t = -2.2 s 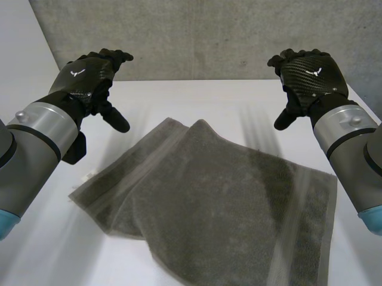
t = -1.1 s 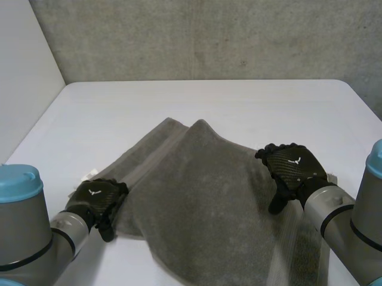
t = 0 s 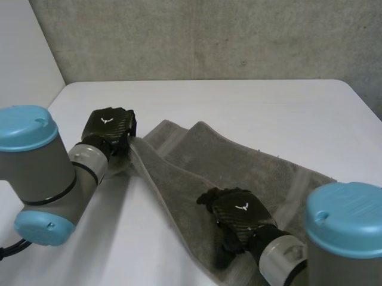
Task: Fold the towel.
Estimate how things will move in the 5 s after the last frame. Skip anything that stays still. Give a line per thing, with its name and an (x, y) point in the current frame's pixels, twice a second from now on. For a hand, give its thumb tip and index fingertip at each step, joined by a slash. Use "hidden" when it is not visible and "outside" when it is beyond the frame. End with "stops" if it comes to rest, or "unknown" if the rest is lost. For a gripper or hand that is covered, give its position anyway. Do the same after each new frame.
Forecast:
gray towel: (227, 198) (226, 195) (221, 184) (225, 170) (229, 156) (179, 98) (179, 153) (180, 184) (175, 182) (187, 187) (192, 136)
left robot hand: (127, 146)/(133, 134) (124, 139)/(130, 127) (120, 131)/(125, 119) (131, 130)/(136, 117) (141, 128)/(146, 114) (109, 89)/(115, 71) (141, 187)/(153, 167) (156, 241)/(168, 222) (124, 203)/(135, 182) (118, 184)/(128, 163) (116, 144)/(124, 125)
right robot hand: (220, 265)/(199, 201) (192, 248)/(188, 191) (197, 217)/(198, 197) (243, 169)/(240, 152) (289, 120)/(283, 107) (300, 80)/(288, 39) (266, 132)/(239, 83) (193, 198)/(164, 170) (234, 160)/(214, 139) (258, 177)/(244, 162) (265, 150)/(251, 134)

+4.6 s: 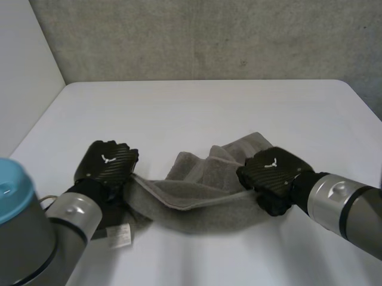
gray towel: (194, 190) (192, 123) (191, 111) (192, 155) (193, 154) (194, 149) (195, 141) (208, 154) (215, 116) (210, 80) (204, 132)
left robot hand: (124, 186)/(134, 165) (114, 134)/(122, 115) (109, 135)/(116, 117) (106, 180)/(115, 158) (101, 163)/(111, 140) (100, 145)/(110, 122) (101, 144)/(109, 126) (117, 137)/(123, 122) (114, 83)/(120, 72) (104, 63)/(112, 50) (116, 140)/(124, 123)
right robot hand: (258, 197)/(243, 183) (266, 138)/(253, 121) (265, 145)/(253, 127) (269, 204)/(256, 183) (278, 202)/(264, 175) (260, 195)/(251, 170) (290, 136)/(286, 124) (294, 137)/(289, 127) (316, 83)/(309, 77) (324, 57)/(315, 50) (294, 140)/(284, 123)

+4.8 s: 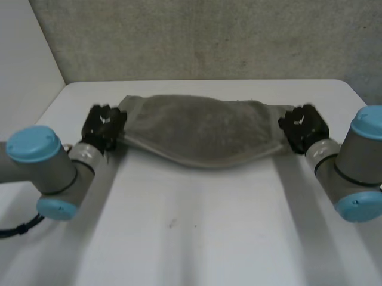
gray towel: (204, 129) (204, 136) (205, 144) (202, 151) (200, 151) (200, 151) (212, 153) (254, 159) (221, 161) (210, 163) (210, 162)
left robot hand: (115, 143)/(124, 125) (117, 134)/(125, 119) (120, 126)/(126, 113) (124, 125)/(140, 91) (95, 129)/(118, 89) (104, 122)/(119, 80) (103, 146)/(113, 90) (96, 152)/(105, 94) (114, 151)/(126, 93) (151, 160)/(166, 106) (148, 169)/(161, 117)
right robot hand: (292, 143)/(282, 125) (297, 136)/(288, 121) (302, 129)/(295, 117) (308, 116)/(297, 87) (315, 162)/(296, 116) (313, 171)/(295, 128) (328, 175)/(317, 147) (341, 142)/(332, 120) (221, 137)/(205, 107) (246, 162)/(231, 124) (275, 160)/(266, 135)

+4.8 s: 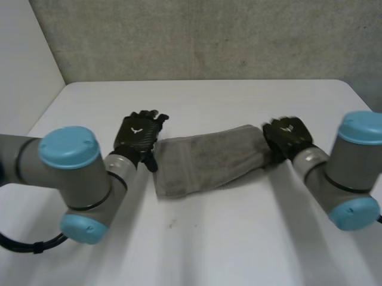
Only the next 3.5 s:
gray towel: (210, 162) (209, 162) (208, 162) (208, 163) (198, 163) (189, 164) stops
left robot hand: (153, 169)/(167, 117) (141, 170)/(153, 117) (129, 171)/(139, 117) (116, 173)/(125, 116) (151, 171)/(160, 116) (186, 169)/(194, 116) (167, 190)/(173, 142) (99, 103)/(100, 28)
right robot hand: (276, 160)/(266, 135) (275, 159)/(266, 136) (274, 159)/(265, 138) (273, 159)/(265, 140) (247, 164)/(238, 132) (221, 169)/(211, 125) (208, 182)/(195, 142) (289, 91)/(287, 27)

